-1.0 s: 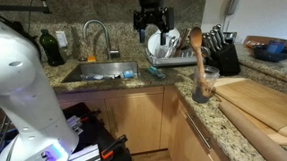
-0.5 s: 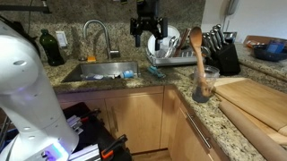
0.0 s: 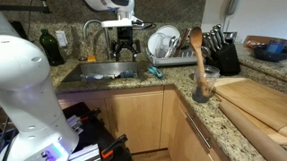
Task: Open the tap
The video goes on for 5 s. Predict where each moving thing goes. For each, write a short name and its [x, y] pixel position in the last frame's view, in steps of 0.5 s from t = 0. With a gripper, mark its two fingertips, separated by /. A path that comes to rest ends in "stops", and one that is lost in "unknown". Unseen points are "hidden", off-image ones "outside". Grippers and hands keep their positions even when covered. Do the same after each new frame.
gripper: [134, 62]/[118, 61] [130, 54]/[118, 57] [132, 58]/[120, 60] [119, 61]/[109, 61] [118, 57]/[109, 56] [121, 50]/[112, 49] [120, 47]/[111, 46] [123, 46]/[114, 44] [122, 46]/[113, 44] [125, 46]/[116, 45] [133, 45]/[125, 44]

